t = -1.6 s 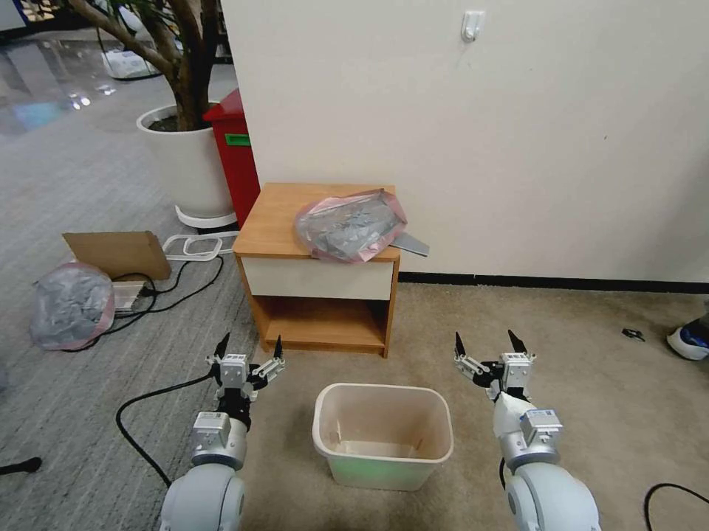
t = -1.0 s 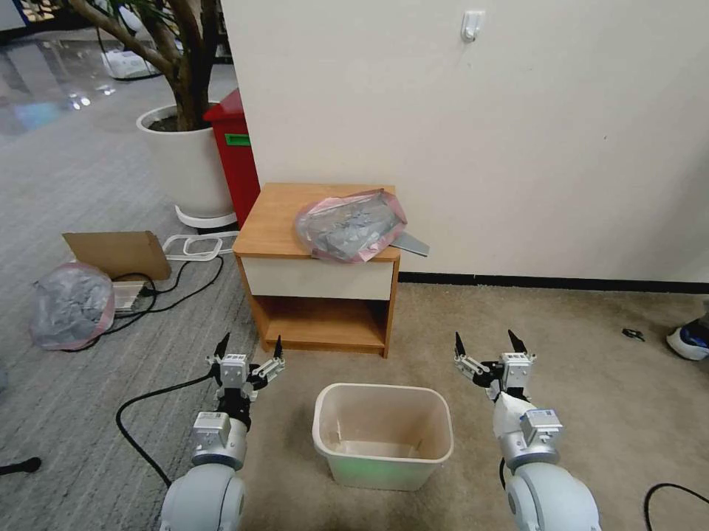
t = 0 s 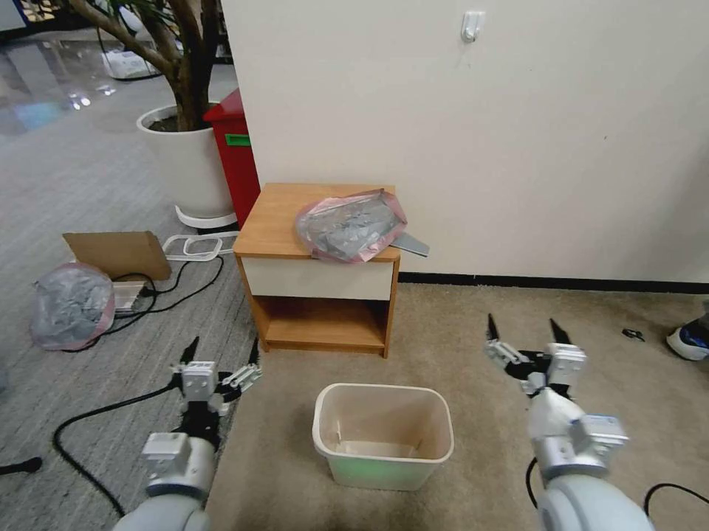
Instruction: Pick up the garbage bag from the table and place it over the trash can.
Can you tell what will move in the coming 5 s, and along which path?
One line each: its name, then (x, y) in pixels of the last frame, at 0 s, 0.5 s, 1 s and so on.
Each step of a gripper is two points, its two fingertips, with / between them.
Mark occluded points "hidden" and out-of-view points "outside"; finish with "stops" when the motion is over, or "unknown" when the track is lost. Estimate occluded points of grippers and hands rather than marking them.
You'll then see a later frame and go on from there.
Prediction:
grey garbage bag with pink rim: (352, 226) (352, 226) (352, 226) (352, 226) (352, 226) (353, 226) (356, 230) (331, 281) (323, 344) (320, 408) (337, 418)
robot's left gripper: (201, 338)/(258, 339) (169, 352)/(236, 353) (154, 358)/(222, 357) (130, 373)/(202, 371) (124, 381)/(197, 378) (127, 383)/(200, 379) (133, 383)/(206, 382) (141, 363)/(212, 363) (150, 349)/(219, 352) (156, 346)/(225, 350) (162, 340)/(230, 346)
robot's right gripper: (550, 321)/(490, 317) (571, 327)/(507, 316) (519, 321)/(484, 298) (447, 291)/(445, 258) (419, 273)/(418, 241) (413, 252)/(413, 235) (417, 240)/(417, 240) (403, 270)/(403, 270) (388, 368)/(388, 368) (397, 391)/(396, 391) (430, 407)/(420, 394)

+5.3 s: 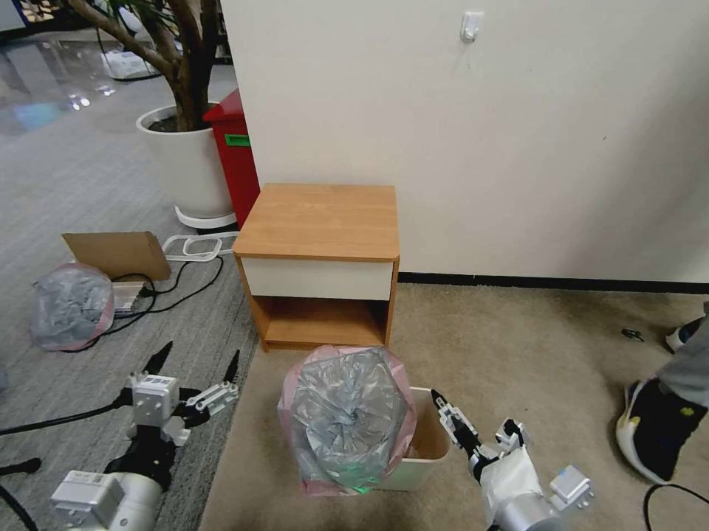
grey garbage bag with pink rim: (347, 419) (347, 423) (347, 423) (347, 423) (348, 423) (351, 423) (357, 426) (363, 430) (356, 419) (345, 404) (333, 389)
cream plastic trash can: (382, 436) (382, 436) (382, 436) (382, 436) (382, 436) (382, 437) (383, 438) (383, 440) (377, 430) (370, 416) (362, 403)
robot's left gripper: (172, 343)/(239, 350) (256, 363)/(311, 384) (296, 384)/(335, 399) (295, 395)/(314, 402) (305, 403)/(323, 409) (301, 396)/(322, 404) (309, 397)/(331, 405) (319, 409)/(338, 414) (326, 407)/(330, 408) (303, 369)/(306, 370) (300, 356)/(303, 357)
robot's right gripper: (453, 420)/(434, 395) (473, 417)/(443, 384) (475, 418)/(442, 387) (479, 418)/(446, 389) (483, 418)/(450, 389) (473, 420)/(440, 392) (474, 426)/(440, 398) (479, 429)/(445, 401) (472, 405)/(435, 382) (406, 384)/(362, 389) (393, 377)/(353, 378)

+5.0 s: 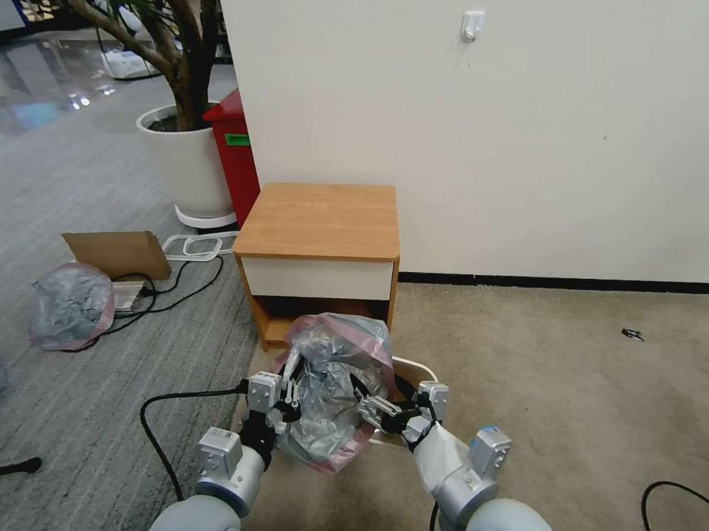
grey garbage bag with pink rim: (333, 389) (333, 391) (336, 390) (356, 375) (354, 368) (348, 364) (344, 361) (342, 355) (339, 350) stops
cream plastic trash can: (362, 403) (360, 405) (360, 406) (366, 409) (363, 393) (355, 381) (346, 378) (343, 372) (339, 366) stops
robot's left gripper: (300, 356)/(303, 357) (300, 359)/(303, 359) (300, 364)/(303, 364) (304, 367)/(307, 368) (297, 352)/(300, 352) (296, 356)/(299, 357) (281, 355)/(284, 355) (274, 345)/(277, 345) stops
robot's right gripper: (393, 377)/(353, 378) (376, 366)/(359, 366) (383, 345)/(382, 345) (430, 313)/(430, 313) (437, 357)/(437, 357) (438, 338)/(429, 335) (427, 352)/(398, 343) (393, 368)/(353, 363) (392, 352)/(352, 343) (416, 337)/(373, 332) (419, 321)/(385, 313)

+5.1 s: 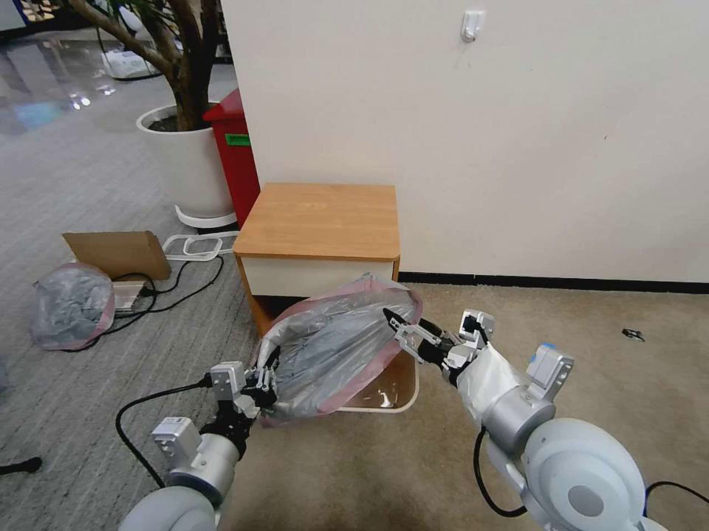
grey garbage bag with pink rim: (337, 347) (335, 347) (340, 355) (336, 358) (332, 357) (327, 355) (317, 358) (319, 358) (326, 356) (332, 356) (338, 356)
cream plastic trash can: (339, 365) (339, 365) (337, 363) (328, 360) (323, 358) (318, 360) (310, 367) (313, 369) (320, 370) (326, 377) (333, 383)
robot's left gripper: (276, 347)/(279, 347) (276, 348)/(279, 348) (274, 349)/(277, 348) (263, 344)/(266, 343) (265, 346)/(268, 345) (257, 347)/(259, 347) (251, 353)/(254, 352) (255, 351)/(258, 350) (259, 350)/(262, 349) (266, 354)/(269, 353) (273, 359)/(275, 358)
robot's right gripper: (416, 319)/(388, 311) (407, 311)/(400, 310) (415, 331)/(415, 331) (427, 353)/(426, 353) (418, 339)/(418, 339) (425, 342)/(410, 341) (431, 319)/(392, 337) (421, 322)/(378, 345) (421, 313)/(380, 335) (411, 306)/(390, 317) (402, 305)/(401, 305)

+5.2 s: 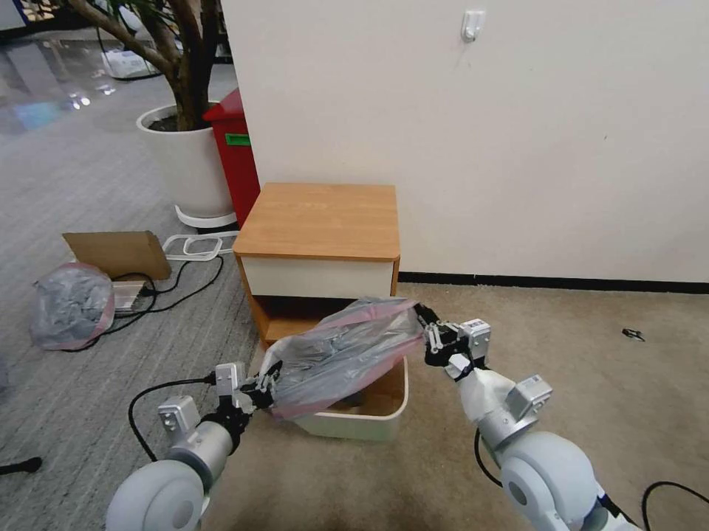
grey garbage bag with pink rim: (340, 356) (343, 364) (338, 366) (339, 367) (341, 361) (338, 371) (340, 364) (335, 357) (336, 356) (337, 357) (329, 361)
cream plastic trash can: (336, 386) (337, 374) (335, 372) (330, 369) (330, 365) (329, 368) (332, 363) (328, 359) (329, 357) (330, 355) (323, 358)
robot's left gripper: (278, 361)/(281, 361) (280, 352)/(282, 351) (276, 350)/(278, 349) (273, 344)/(275, 342) (274, 343)/(276, 342) (271, 341)/(273, 340) (276, 342)/(278, 341) (271, 340)/(273, 338) (270, 337)/(273, 336) (275, 337)/(278, 336) (263, 345)/(266, 344)
robot's right gripper: (415, 303)/(415, 303) (424, 348)/(424, 348) (419, 364)/(419, 364) (421, 370)/(421, 370) (428, 347)/(427, 347) (419, 383)/(419, 383) (424, 370)/(424, 370) (420, 349)/(419, 349) (418, 361)/(417, 361) (415, 360)/(415, 360) (428, 353)/(416, 356)

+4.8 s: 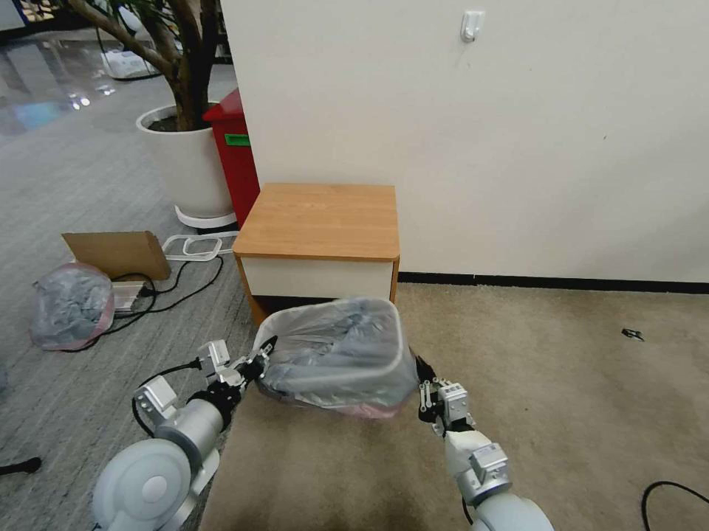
grey garbage bag with pink rim: (337, 357) (317, 366) (319, 374) (318, 376) (319, 375) (323, 372) (329, 373) (333, 375) (339, 383) (353, 399) (370, 427)
cream plastic trash can: (330, 354) (312, 365) (317, 373) (318, 375) (319, 374) (323, 371) (329, 372) (333, 374) (339, 382) (350, 398) (363, 427)
robot's left gripper: (274, 337)/(276, 336) (258, 352)/(260, 351) (263, 340)/(266, 340) (262, 333)/(265, 333) (260, 332)/(263, 332) (265, 326)/(268, 327) (273, 325)/(277, 326) (276, 328)/(280, 329) (281, 343)/(284, 343) (290, 378)/(293, 378) (303, 404)/(306, 403)
robot's right gripper: (419, 359)/(417, 360) (441, 350)/(414, 354) (348, 306)/(320, 344) (305, 346)/(299, 359) (302, 358)/(302, 358) (301, 354)/(301, 354) (308, 355)/(308, 355) (312, 353)/(312, 353) (318, 366)/(318, 367) (366, 319)/(366, 319) (478, 335)/(453, 338)

